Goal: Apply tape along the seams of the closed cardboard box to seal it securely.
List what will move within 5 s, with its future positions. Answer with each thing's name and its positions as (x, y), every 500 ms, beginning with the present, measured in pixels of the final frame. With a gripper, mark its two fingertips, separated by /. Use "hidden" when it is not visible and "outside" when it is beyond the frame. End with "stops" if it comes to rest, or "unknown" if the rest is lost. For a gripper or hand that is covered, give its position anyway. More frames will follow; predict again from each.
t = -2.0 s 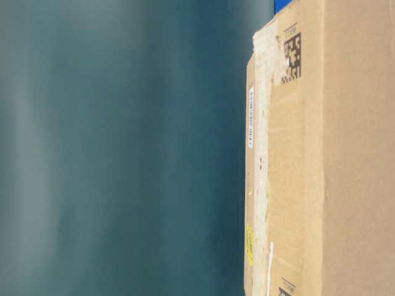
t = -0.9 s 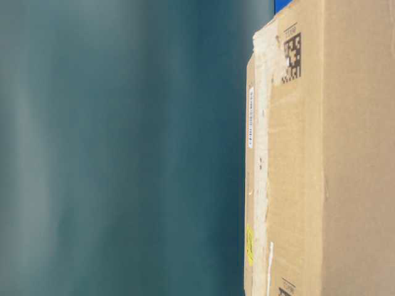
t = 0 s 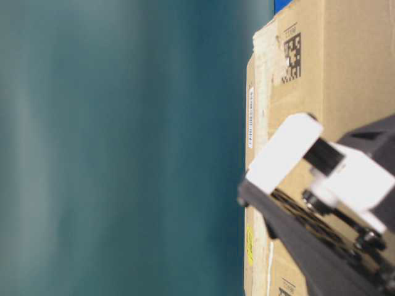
strip of brown tape: hidden hidden (386, 126) (268, 95) (229, 98) (236, 121) (248, 148) (255, 161) (258, 165) stops
left gripper: (394, 102)/(394, 111) (394, 148)/(394, 157) (367, 123)/(373, 145) (227, 117)/(235, 130) (191, 120)/(199, 130) (208, 145)/(214, 156) (231, 177)/(235, 191) (244, 192)/(246, 206) (248, 196)/(249, 211) stops
right gripper: outside outside outside outside outside outside outside (32, 4)/(42, 6) (58, 45)/(70, 46) (146, 104)/(157, 103) (225, 156)/(236, 154)

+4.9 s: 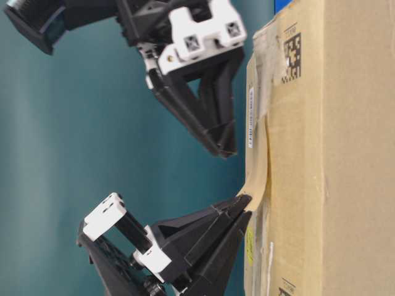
strip of brown tape: (259, 166) (260, 168) (260, 170) (260, 175) (262, 178) (266, 178) (269, 177) (261, 178) (260, 178) (263, 178) (267, 178)
left gripper: (250, 197)/(251, 212) (249, 197)/(250, 212) (248, 197)/(249, 212) (221, 173)/(254, 221) (225, 175)/(256, 223) (222, 178)/(255, 225) (202, 196)/(235, 231) (140, 175)/(176, 191) (160, 169)/(168, 173) (216, 168)/(223, 173) (257, 176)/(264, 181)
right gripper: (223, 156)/(234, 154) (242, 157)/(251, 155) (259, 159)/(268, 155) (259, 159)/(269, 156) (264, 158)/(273, 155) (268, 156)/(277, 152) (268, 152)/(278, 149) (197, 134)/(208, 132) (161, 150)/(168, 148) (215, 170)/(222, 168) (256, 180)/(263, 178)

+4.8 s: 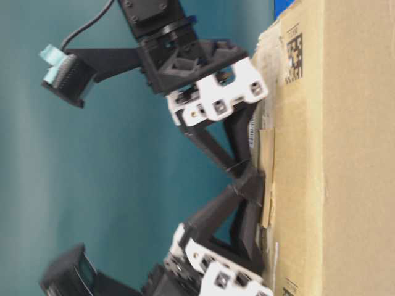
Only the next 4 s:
strip of brown tape: (265, 178) (272, 178) (272, 178) (267, 178) (270, 178) (274, 177) (276, 177) (271, 177) (268, 177)
left gripper: (254, 166)/(260, 173) (265, 196)/(272, 199) (264, 212)/(271, 215) (235, 174)/(244, 177) (264, 182)/(274, 187) (272, 198)/(283, 203) (273, 211)/(284, 215) (250, 252)/(259, 256) outside
right gripper: (251, 184)/(258, 182) (265, 171)/(273, 168) (266, 137)/(274, 134) (200, 165)/(207, 162) (249, 197)/(257, 195) (271, 180)/(280, 177) (281, 150)/(290, 147) (213, 115)/(223, 113) outside

